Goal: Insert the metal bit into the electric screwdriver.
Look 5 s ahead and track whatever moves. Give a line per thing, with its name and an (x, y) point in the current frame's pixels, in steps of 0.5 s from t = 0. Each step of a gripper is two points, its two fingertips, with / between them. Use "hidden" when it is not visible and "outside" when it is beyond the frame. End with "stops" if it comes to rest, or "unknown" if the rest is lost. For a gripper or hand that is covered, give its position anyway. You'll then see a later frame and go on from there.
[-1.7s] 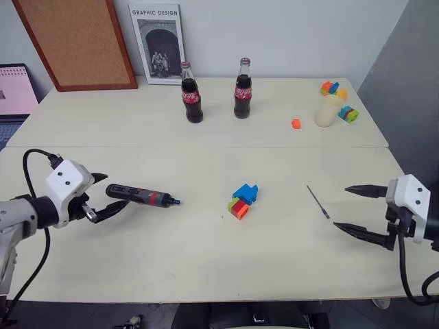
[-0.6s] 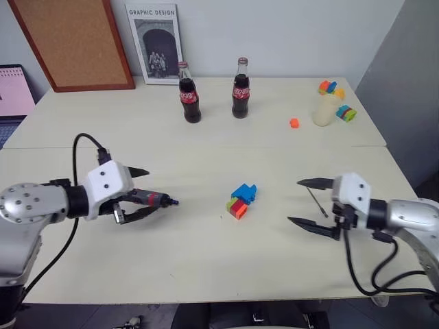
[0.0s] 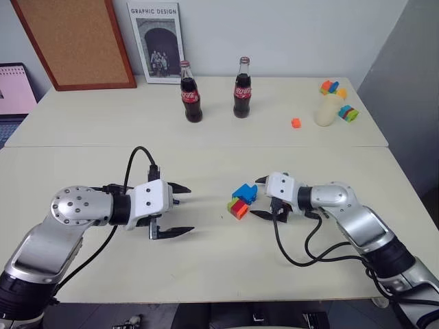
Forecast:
blue toy block: (245, 194) (246, 193) (247, 192) (305, 174) (351, 165) (355, 166) stops
green, red and orange block stack: (237, 208) (236, 209) (235, 210) (235, 210) (235, 210) (235, 210) (235, 210) (237, 209) (283, 201) (353, 192) (360, 194)
left gripper: (192, 191)/(195, 227) (196, 190)/(199, 225) (200, 189)/(204, 224) (229, 174)/(236, 210) (260, 162)/(268, 200) (245, 169)/(250, 206) (209, 181)/(212, 217) (198, 182)/(201, 218) (232, 178)/(233, 216) (260, 182)/(256, 221) (223, 181)/(216, 217)
right gripper: (254, 181)/(249, 211) (251, 184)/(246, 207) (248, 187)/(243, 203) (305, 170)/(296, 182) (353, 160)/(342, 171) (322, 172)/(310, 189) (262, 194)/(251, 219) (238, 201)/(228, 223) (283, 196)/(273, 207) (341, 187)/(329, 199) (318, 187)/(306, 209)

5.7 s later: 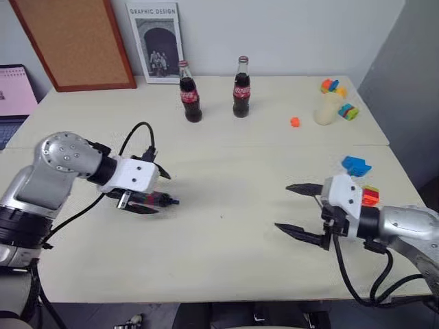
black electric screwdriver: (141, 196) (141, 196) (140, 196) (169, 184) (204, 169) (240, 154) (238, 162) (233, 165) stops
left gripper: (171, 179)/(159, 212) (168, 188)/(154, 217) (167, 192)/(160, 212) (189, 175)/(189, 189) (218, 151)/(223, 163) (246, 128)/(257, 136) (242, 138)/(253, 146) (236, 142)/(247, 150) (234, 144)/(245, 152) (237, 143)/(248, 152) (238, 143)/(249, 152)
right gripper: (285, 188)/(274, 223) (264, 204)/(255, 242) (258, 208)/(248, 246) (266, 193)/(255, 231) (278, 174)/(264, 213) (289, 156)/(273, 194) (298, 158)/(280, 191) (311, 164)/(290, 189) (317, 176)/(300, 196) (319, 192)/(307, 201) (316, 196)/(310, 200)

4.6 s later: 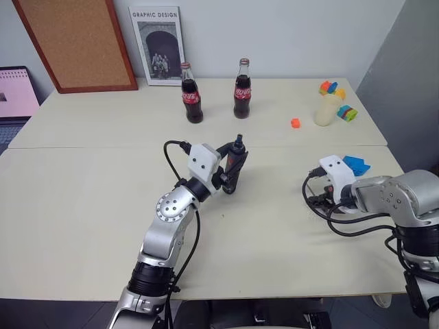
black electric screwdriver: (234, 167) (234, 167) (239, 172) (247, 181) (251, 192) (248, 198) (247, 192) (248, 173) (248, 178) (247, 183) (246, 188)
thin metal bit: (318, 202) (316, 202) (301, 171) (290, 135) (283, 119) (270, 126) (261, 130) (257, 125) (258, 125) (256, 131) (254, 135)
left gripper: (237, 143)/(248, 151) (238, 143)/(249, 152) (245, 148)/(255, 159) (254, 156)/(263, 170) (258, 168)/(267, 184) (254, 174)/(262, 191) (252, 169)/(261, 186) (254, 151)/(263, 166) (254, 156)/(263, 171) (253, 162)/(262, 177) (252, 166)/(261, 181)
right gripper: (319, 195)/(309, 201) (316, 197)/(311, 199) (299, 166)/(297, 169) (288, 133)/(286, 136) (281, 117)/(278, 120) (268, 124)/(265, 128) (259, 129)/(257, 133) (254, 127)/(252, 130) (256, 126)/(253, 130) (255, 129)/(252, 133) (254, 132)/(251, 136)

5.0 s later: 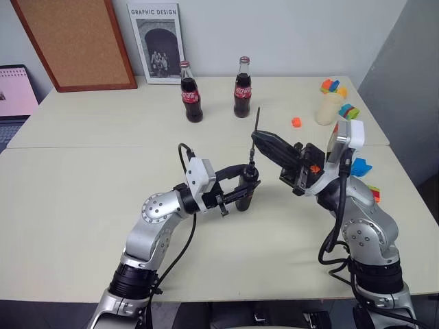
black electric screwdriver: (246, 188) (246, 188) (246, 188) (246, 188) (247, 188) (246, 186) (245, 181) (218, 165) (212, 170) stops
thin metal bit: (254, 135) (256, 137) (256, 142) (256, 147) (259, 147) (260, 146) (261, 139) (254, 151) (257, 183) (259, 189) (259, 188)
left gripper: (252, 166)/(261, 181) (252, 166)/(260, 182) (252, 167)/(260, 182) (252, 167)/(260, 182) (253, 167)/(261, 183) (252, 165)/(261, 181) (251, 161)/(260, 176) (231, 154)/(231, 170) (227, 167)/(222, 184) (220, 159)/(210, 180) (206, 139)/(189, 167)
right gripper: (254, 132)/(251, 136) (255, 135)/(253, 138) (255, 139)/(252, 143) (255, 144)/(252, 148) (257, 147)/(255, 151) (264, 145)/(262, 156) (278, 138)/(275, 166) (292, 151)/(283, 189) (295, 175)/(287, 212) (295, 176)/(287, 212) (294, 169)/(285, 204)

